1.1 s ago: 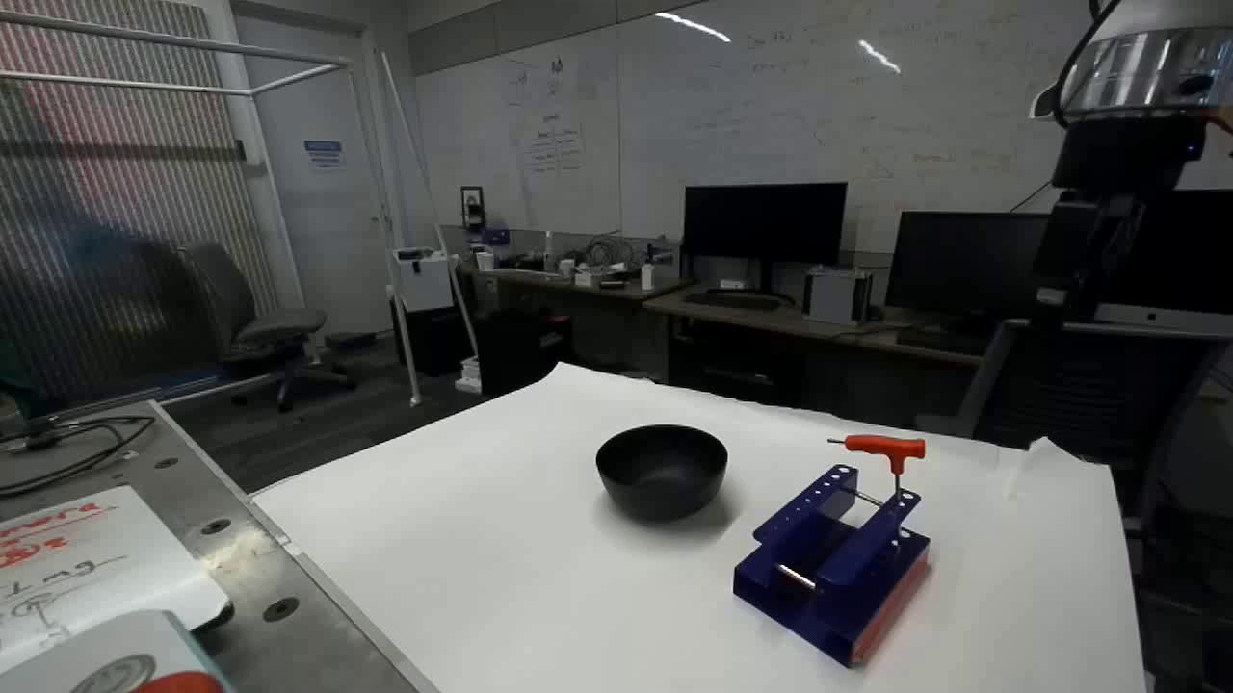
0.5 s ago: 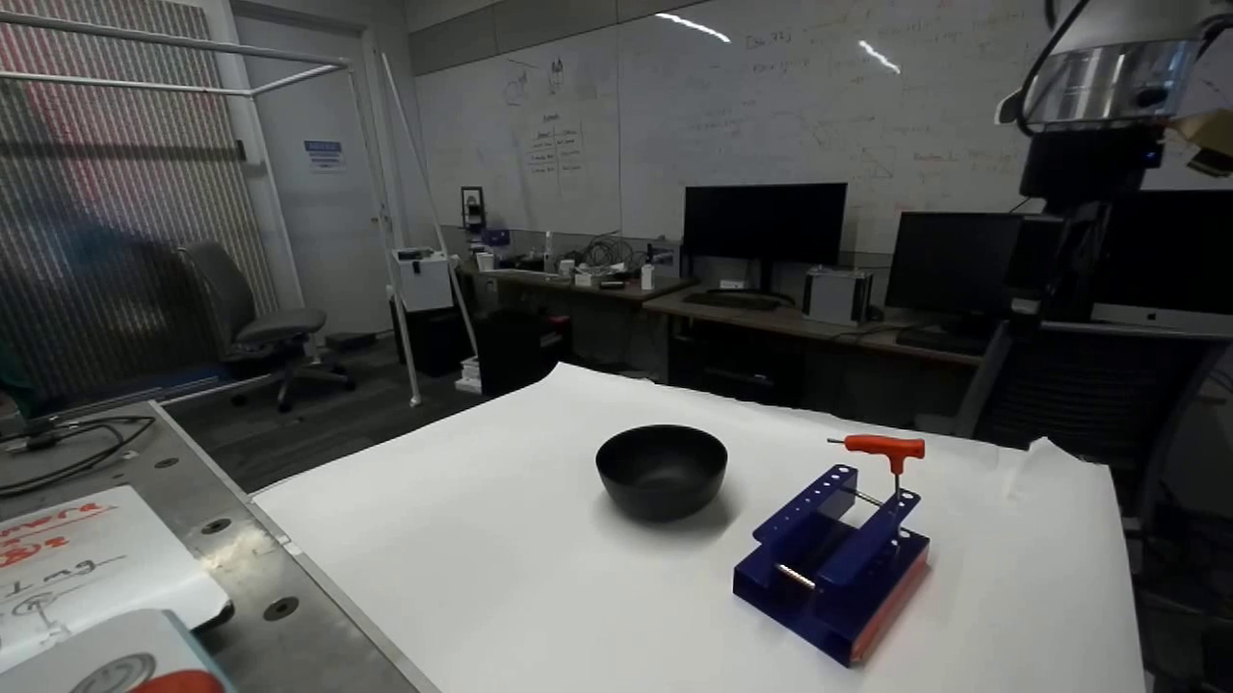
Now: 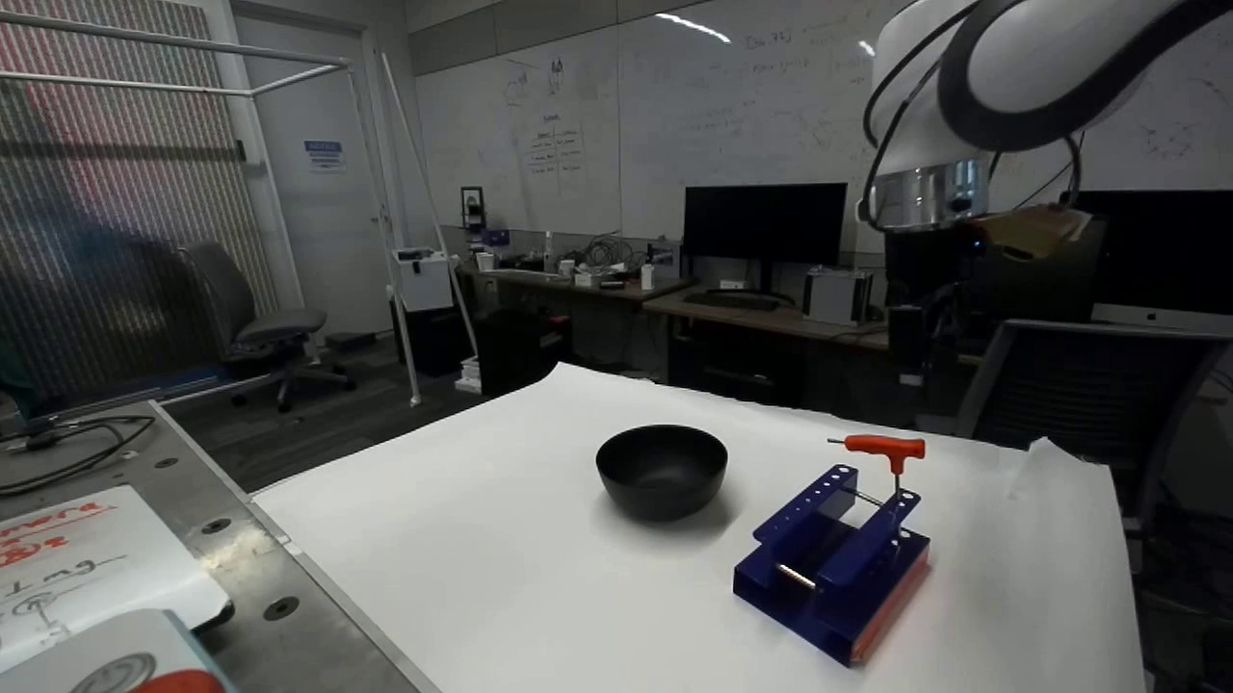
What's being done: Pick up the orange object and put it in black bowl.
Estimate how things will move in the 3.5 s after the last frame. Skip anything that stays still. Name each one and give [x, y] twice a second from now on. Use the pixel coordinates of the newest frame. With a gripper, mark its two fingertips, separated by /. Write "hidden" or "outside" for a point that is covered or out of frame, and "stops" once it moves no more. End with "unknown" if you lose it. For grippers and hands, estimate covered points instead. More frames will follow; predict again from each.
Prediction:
orange T-handle hex key: [888, 462] [888, 462] [890, 460] [845, 402] [800, 343] [763, 347] [732, 392] [700, 437]
blue tool rack: [834, 566] [834, 566] [834, 566] [825, 559] [815, 552] stops
gripper: [944, 377]/[918, 407] [906, 435]/[882, 458] [910, 457]/[901, 465] [890, 385]/[881, 389] [841, 302]/[828, 300] [730, 362]/[717, 357] [675, 438]/[662, 431] [700, 454]/[656, 431]

